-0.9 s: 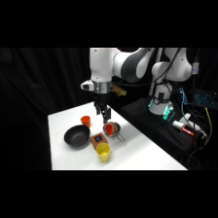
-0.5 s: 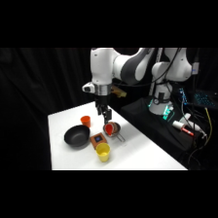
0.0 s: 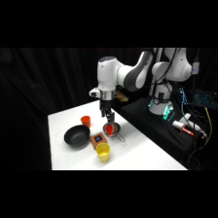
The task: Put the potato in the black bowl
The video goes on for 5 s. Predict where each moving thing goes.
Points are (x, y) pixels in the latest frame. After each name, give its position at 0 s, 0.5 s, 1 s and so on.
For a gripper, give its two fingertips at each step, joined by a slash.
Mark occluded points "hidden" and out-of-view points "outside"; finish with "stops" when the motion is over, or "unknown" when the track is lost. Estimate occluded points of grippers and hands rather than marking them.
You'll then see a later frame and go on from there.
brown plush potato with red hat: (111, 129) (111, 129) (111, 129) (111, 127) (106, 118) (97, 112) (88, 118) (80, 124) (74, 129) (75, 134) (76, 137)
gripper: (103, 116)/(109, 125) (107, 120)/(113, 128) (109, 124)/(113, 130) (110, 126)/(111, 127) (106, 116)/(107, 117) (96, 109)/(96, 110) (81, 106)/(81, 107) (74, 116)/(74, 117) (75, 126)/(75, 128) (76, 125)/(78, 132) (78, 116)/(80, 125)

